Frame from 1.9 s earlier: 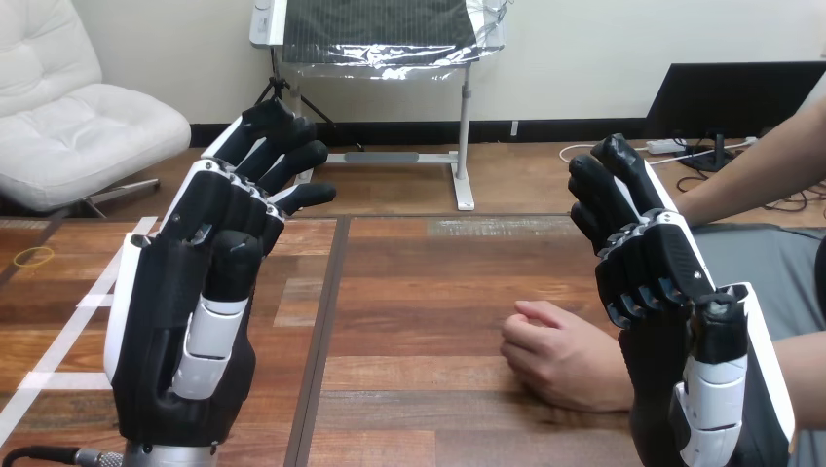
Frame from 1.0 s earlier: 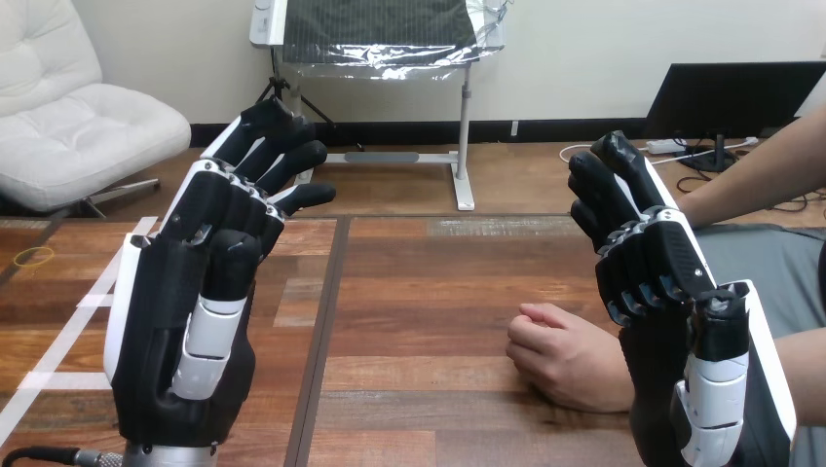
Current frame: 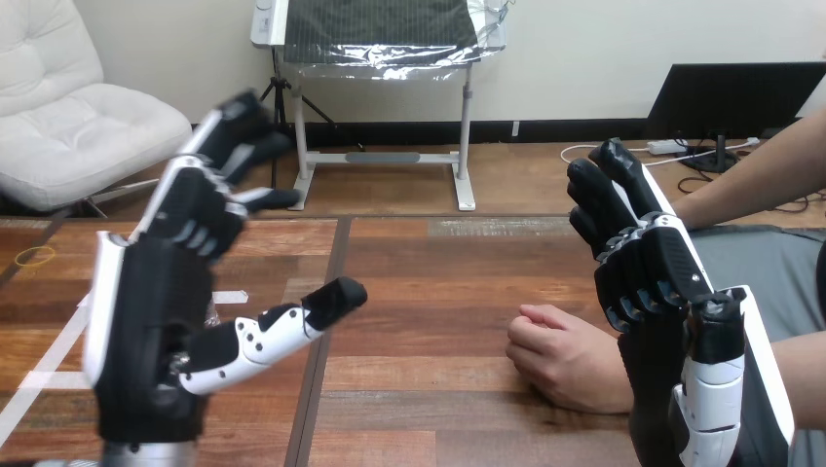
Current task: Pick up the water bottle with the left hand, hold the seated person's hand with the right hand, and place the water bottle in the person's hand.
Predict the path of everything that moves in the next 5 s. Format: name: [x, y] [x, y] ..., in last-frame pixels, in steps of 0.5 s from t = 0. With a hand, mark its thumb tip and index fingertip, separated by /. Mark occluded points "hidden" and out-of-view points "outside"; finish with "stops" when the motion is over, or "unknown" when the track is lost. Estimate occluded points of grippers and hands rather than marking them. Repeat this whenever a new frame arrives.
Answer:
left robot hand: [359, 289]/[254, 97] [302, 259]/[132, 64] [241, 226]/[48, 48] [226, 214]/[38, 53] [218, 206]/[31, 59] [219, 210]/[43, 84] [222, 221]/[65, 121] [226, 232]/[88, 159] [230, 236]/[99, 169] [237, 246]/[110, 187] [243, 263]/[123, 207]

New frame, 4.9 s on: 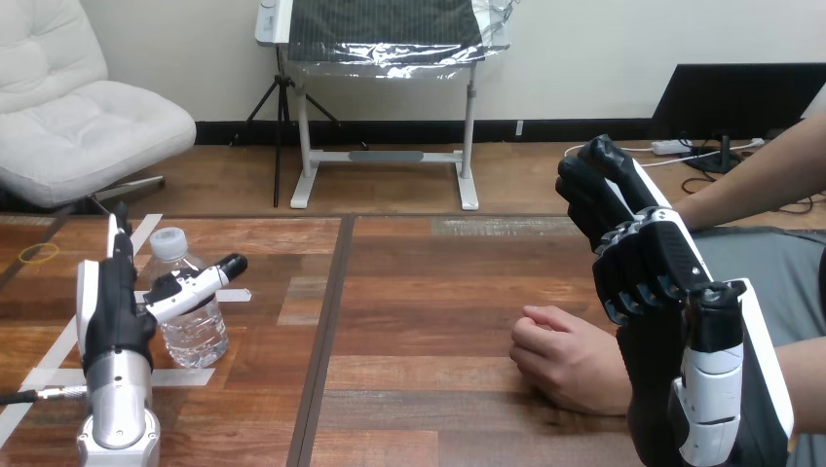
left robot hand: [243, 261]/[121, 204] [246, 273]/[130, 222] [249, 272]/[134, 225] [252, 270]/[137, 227] [253, 273]/[139, 232] [253, 273]/[139, 235] [252, 275]/[155, 249] [249, 269]/[184, 250] [248, 264]/[208, 251] [254, 261]/[217, 249] [260, 259]/[223, 245]

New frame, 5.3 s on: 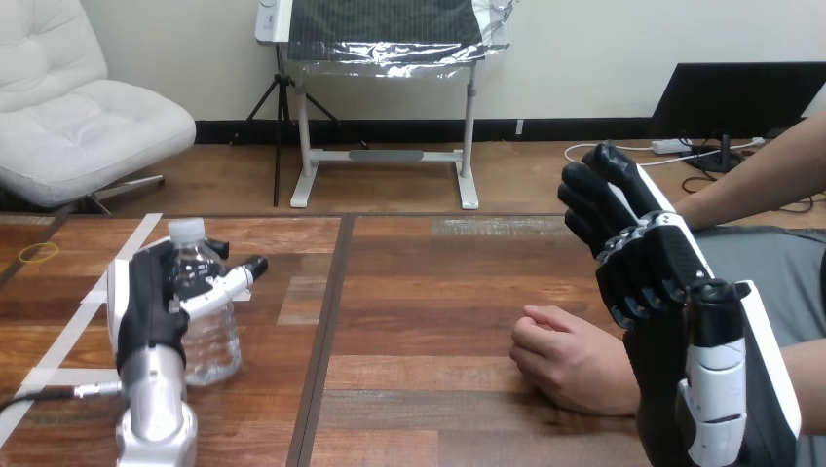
clear water bottle with white cap: [201, 307] [205, 329] [219, 341] [232, 353] [248, 347] [263, 322] [266, 286] [261, 236] [253, 179] [245, 134] [242, 120]
left robot hand: [263, 263]/[226, 248] [268, 284]/[230, 271] [283, 295]/[245, 282] [298, 305]/[261, 292] [316, 302]/[280, 287] [335, 280]/[297, 264] [348, 249]/[306, 230] [356, 205]/[305, 180] [363, 154]/[303, 122] [375, 111]/[308, 77] [377, 98]/[309, 62]
right robot hand: [714, 288]/[594, 148] [670, 297]/[564, 179] [627, 307]/[554, 202] [585, 318]/[544, 224] [566, 323]/[547, 235] [569, 326]/[562, 238] [579, 335]/[580, 237] [598, 332]/[603, 224] [622, 320]/[629, 203] [627, 313]/[630, 198] [624, 329]/[624, 223]

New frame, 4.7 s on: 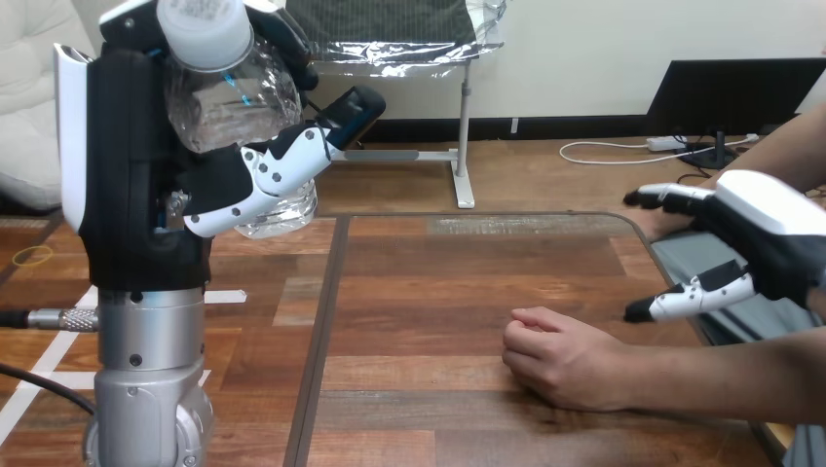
clear water bottle with white cap: [243, 120] [241, 120] [241, 121] [241, 121] [238, 121] [235, 121] [233, 123] [222, 121] [210, 121] [206, 121] [202, 120]
left robot hand: [378, 98]/[311, 63] [377, 98]/[308, 62] [377, 98]/[308, 62] [376, 98]/[306, 61] [374, 97]/[303, 59] [370, 96]/[300, 57] [364, 97]/[297, 58] [350, 94]/[284, 53] [336, 91]/[272, 50] [332, 89]/[268, 49] [329, 86]/[264, 47]
right robot hand: [626, 313]/[626, 199] [622, 339]/[622, 239] [623, 362]/[623, 270] [627, 371]/[623, 283] [625, 372]/[624, 288] [622, 386]/[622, 301] [626, 401]/[623, 312] [630, 412]/[625, 320] [625, 412]/[626, 323] [623, 420]/[625, 327] [630, 435]/[624, 338]

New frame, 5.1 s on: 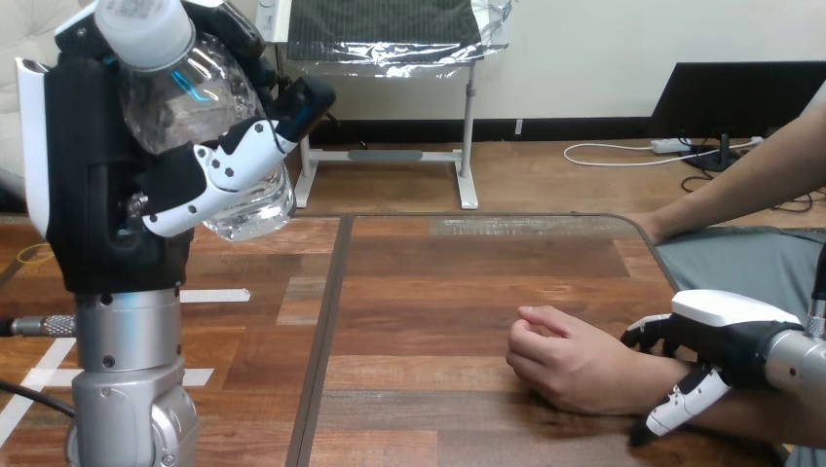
clear water bottle with white cap: [201, 120] [194, 120] [181, 119] [177, 120] [173, 120] [169, 121] stops
left robot hand: [328, 85]/[263, 46] [321, 84]/[258, 45] [310, 80]/[244, 41] [305, 80]/[239, 41] [299, 80]/[234, 41] [294, 80]/[230, 41] stops
right robot hand: [632, 439]/[623, 341] [635, 450]/[626, 344] [635, 461]/[629, 348] [640, 457]/[631, 348] [644, 454]/[633, 347] [649, 450]/[635, 347] [649, 443]/[637, 343] [648, 436]/[639, 339] [648, 432]/[642, 336] [648, 432]/[646, 335] [649, 432]/[649, 335]

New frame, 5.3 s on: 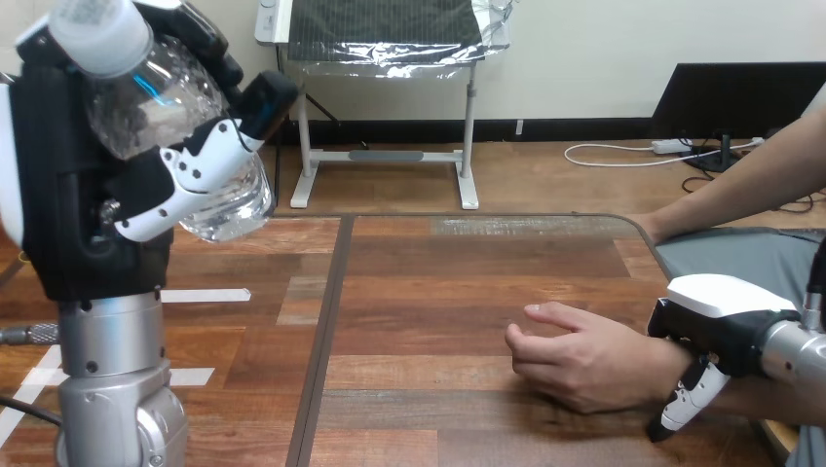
clear water bottle with white cap: [169, 125] [182, 135] [212, 150] [230, 154] [248, 159] [263, 164] [281, 168] [311, 174] [342, 180] [361, 189] [378, 196]
left robot hand: [290, 80]/[227, 45] [292, 93]/[235, 66] [312, 111]/[257, 86] [327, 118]/[275, 94] [342, 125]/[293, 103] [353, 128]/[307, 108] [364, 129]/[324, 113] [388, 134]/[352, 121] [416, 143]/[381, 126] [430, 153]/[398, 130] [444, 157]/[413, 135]
right robot hand: [652, 432]/[650, 335] [653, 428]/[653, 332] [649, 410]/[650, 315] [641, 391]/[645, 296] [632, 373]/[640, 277] [622, 355]/[633, 261] [610, 343]/[624, 251] [600, 335]/[615, 243] [590, 326]/[606, 238] [571, 313]/[590, 226] [546, 299]/[568, 213]
human hand on the left: [525, 308]/[508, 326] [528, 301]/[497, 329] [530, 272]/[483, 316] [521, 254]/[476, 302] [512, 237]/[469, 287] [502, 222]/[460, 276] [491, 215]/[450, 276] [480, 215]/[441, 280] [469, 214]/[432, 273] [450, 211]/[414, 260] [421, 208]/[391, 249]

